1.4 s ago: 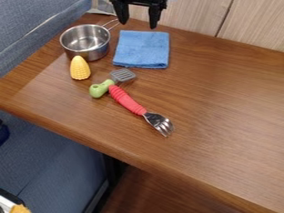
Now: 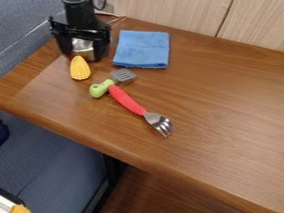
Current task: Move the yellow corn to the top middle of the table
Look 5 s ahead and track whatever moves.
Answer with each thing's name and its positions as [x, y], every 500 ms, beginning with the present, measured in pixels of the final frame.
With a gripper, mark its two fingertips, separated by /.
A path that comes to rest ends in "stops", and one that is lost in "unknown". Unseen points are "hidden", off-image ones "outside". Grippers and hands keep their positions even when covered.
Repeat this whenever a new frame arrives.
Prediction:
yellow toy corn: [80, 68] [80, 68] [80, 69] [82, 63] [95, 28] [174, 24] [198, 35] [202, 44] [204, 47] stops
black robot gripper: [69, 58]/[98, 61] [68, 69]/[94, 72] [68, 76]/[91, 79] [71, 70]/[94, 73] [84, 36]/[109, 39] [161, 32]/[186, 35] [186, 42]/[208, 45] [191, 51]/[211, 54] [191, 53]/[213, 56] [186, 36]/[212, 39] [182, 19]/[211, 21]

